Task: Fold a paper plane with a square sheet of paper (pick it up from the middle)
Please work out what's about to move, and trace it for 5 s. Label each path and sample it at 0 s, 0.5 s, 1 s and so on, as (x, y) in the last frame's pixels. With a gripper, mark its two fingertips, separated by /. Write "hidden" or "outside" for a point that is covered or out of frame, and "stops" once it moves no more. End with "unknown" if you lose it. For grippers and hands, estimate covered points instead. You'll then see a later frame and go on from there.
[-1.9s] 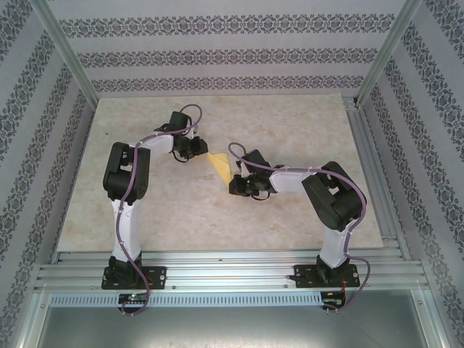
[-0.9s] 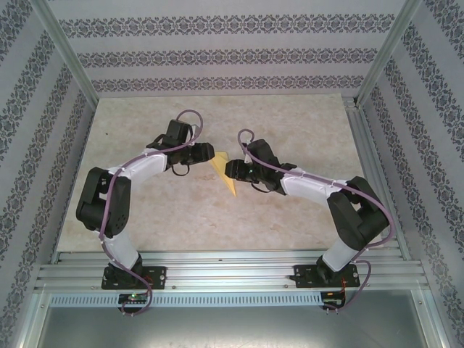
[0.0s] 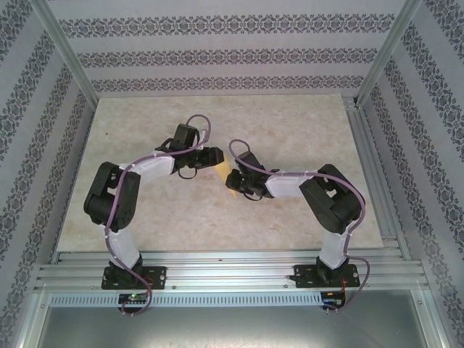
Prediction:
yellow paper plane: (223, 169) (223, 169) (223, 169) (223, 169) (223, 169) (223, 169) (223, 169) (224, 169) (224, 170) (230, 165) (235, 162)
robot's left gripper: (213, 162)/(223, 159) (223, 171)/(228, 169) (220, 169)/(226, 167) (212, 161)/(218, 159) (203, 154)/(209, 151) (190, 152)/(205, 147) (207, 155)/(230, 157) (214, 163)/(231, 168) (215, 166)/(221, 168) (218, 162)/(219, 162) (234, 150)/(235, 150)
robot's right gripper: (228, 183)/(230, 184) (227, 184)/(229, 185) (227, 185)/(229, 185) (227, 185)/(229, 185) (226, 184)/(229, 185) (230, 160)/(241, 165) (261, 171)/(282, 181) (272, 175)/(292, 186) (269, 178)/(288, 189) (269, 175)/(288, 186) (273, 168)/(290, 179)

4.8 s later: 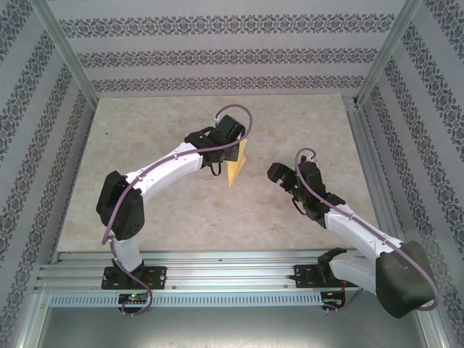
yellow paper plane: (235, 159) (234, 167) (233, 176) stops
robot's left gripper: (226, 150)/(227, 150) (234, 163)/(234, 163) (225, 173)/(226, 172) (226, 172)/(226, 171) (226, 172)/(227, 172) (226, 172)/(227, 172) (202, 164)/(212, 159) (176, 171)/(194, 162) (173, 171)/(192, 162) stops
robot's right gripper: (272, 169)/(291, 180) (264, 170)/(281, 179) (240, 177)/(250, 181) (233, 179)/(242, 182) (233, 182)/(241, 185) (234, 184)/(237, 185) (239, 181)/(240, 181) (237, 185)/(240, 185) stops

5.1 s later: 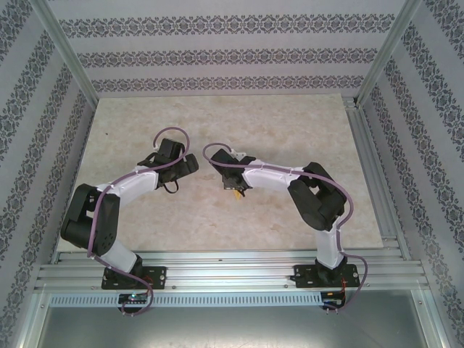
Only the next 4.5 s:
yellow paper plane: (235, 175) (234, 166) (232, 156) (231, 146) stops
robot's left gripper: (170, 174)/(191, 165) (157, 169)/(180, 159) (158, 169)/(181, 160) (157, 171)/(180, 161) (150, 159)/(175, 150) (118, 169)/(144, 159) (118, 176)/(143, 170) (129, 163)/(154, 161) (134, 161)/(159, 160) (138, 157)/(163, 158)
robot's right gripper: (237, 181)/(238, 181) (234, 151)/(236, 151) (232, 151)/(234, 151) (230, 153)/(236, 152) (251, 126)/(271, 128) (319, 150)/(345, 160) (320, 157)/(345, 166) (315, 153)/(340, 160) stops

